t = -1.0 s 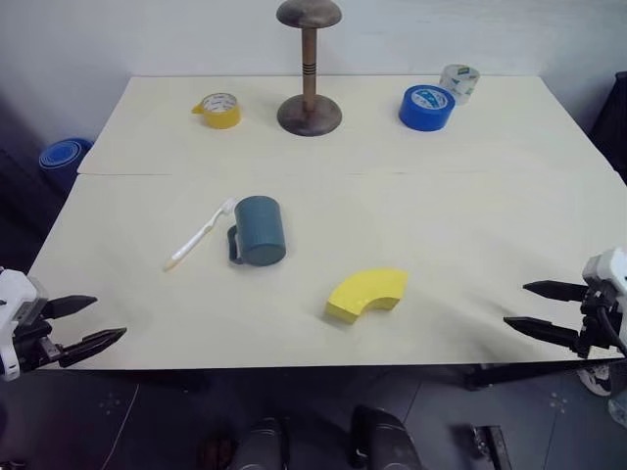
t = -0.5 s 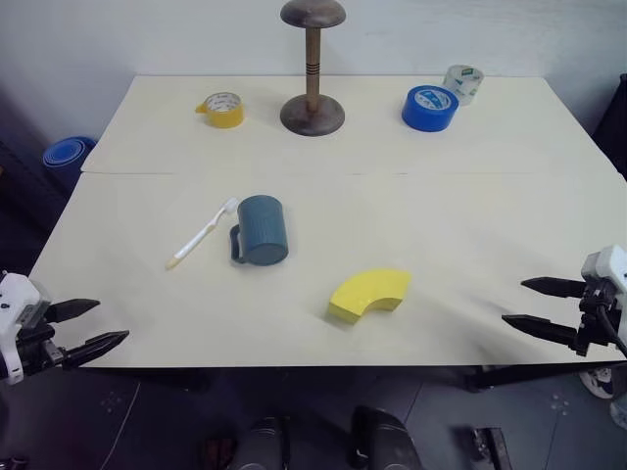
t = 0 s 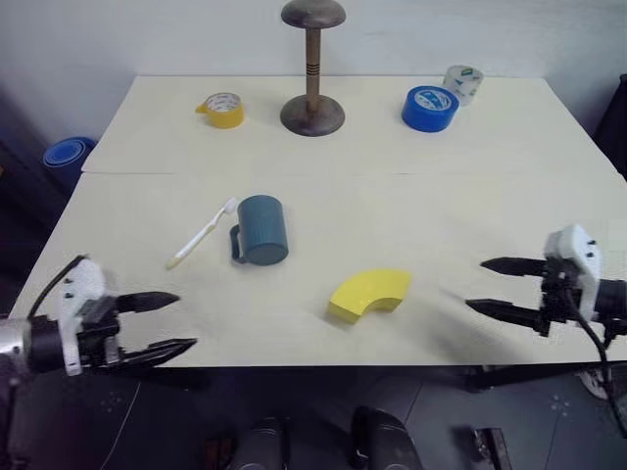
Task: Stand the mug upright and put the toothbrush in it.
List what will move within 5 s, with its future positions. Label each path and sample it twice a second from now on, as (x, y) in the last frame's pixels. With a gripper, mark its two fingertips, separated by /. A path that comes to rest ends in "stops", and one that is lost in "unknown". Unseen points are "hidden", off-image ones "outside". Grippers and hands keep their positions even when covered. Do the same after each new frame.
yellow curved block: (368, 292) (368, 292) (375, 287) (409, 261) (531, 260) (534, 265) (545, 276) (549, 277) (549, 277) (549, 277) (553, 281)
teal mug: (261, 230) (261, 230) (262, 230) (267, 228) (261, 230) (261, 230) (273, 228) (276, 226) (275, 226) (275, 232) (292, 217)
white toothbrush: (202, 234) (202, 234) (203, 234) (209, 231) (202, 234) (202, 234) (213, 229) (215, 227) (215, 227) (215, 227) (221, 224)
left gripper: (180, 298)/(197, 341) (258, 279)/(262, 336) (260, 269)/(265, 324) (274, 263)/(279, 317) (291, 253)/(295, 305) (253, 231)/(269, 276) (213, 227)/(243, 240) (227, 238)/(254, 239) (250, 229)/(256, 233) (254, 237)/(258, 242) (266, 222)/(269, 228)
right gripper: (480, 264)/(464, 302) (392, 258)/(386, 300) (389, 266)/(381, 307) (431, 253)/(408, 277) (544, 261)/(523, 270) (605, 239)/(552, 258) (426, 243)/(416, 292) (399, 252)/(394, 295) (398, 258)/(393, 303) (398, 262)/(392, 307) (435, 244)/(421, 295)

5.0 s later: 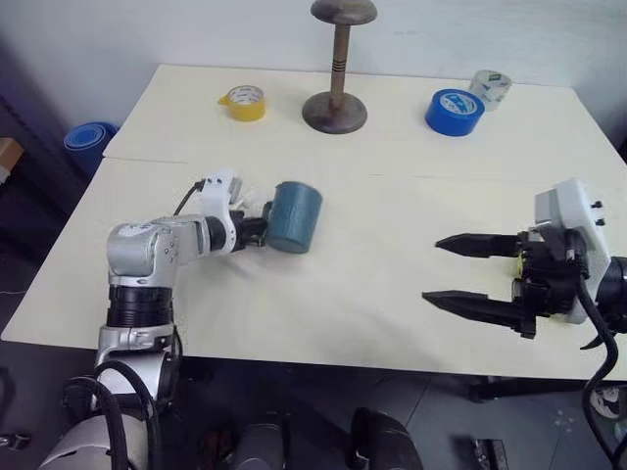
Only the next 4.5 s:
teal mug: (292, 217) (341, 218) (359, 233) (357, 243) (355, 252) (353, 251) (350, 251) (356, 252) stops
white toothbrush: (221, 224) (221, 224) (221, 224) (221, 224) (221, 224) (218, 223) (213, 220) (290, 103) (389, 138) (382, 220)
left gripper: (266, 222)/(269, 228) (309, 204)/(314, 207) (302, 204)/(312, 213) (260, 202)/(279, 220) (200, 188)/(228, 211) (209, 207)/(228, 221) (214, 210)/(224, 218) (290, 105)/(297, 110) (391, 143)/(397, 147) (381, 176)/(398, 190)
right gripper: (435, 244)/(421, 295) (470, 229)/(441, 263) (471, 232)/(440, 263) (461, 239)/(433, 272) (450, 248)/(424, 282) (438, 254)/(418, 296) (437, 251)/(420, 299) (458, 236)/(435, 282) (464, 242)/(438, 283) (472, 234)/(443, 275)

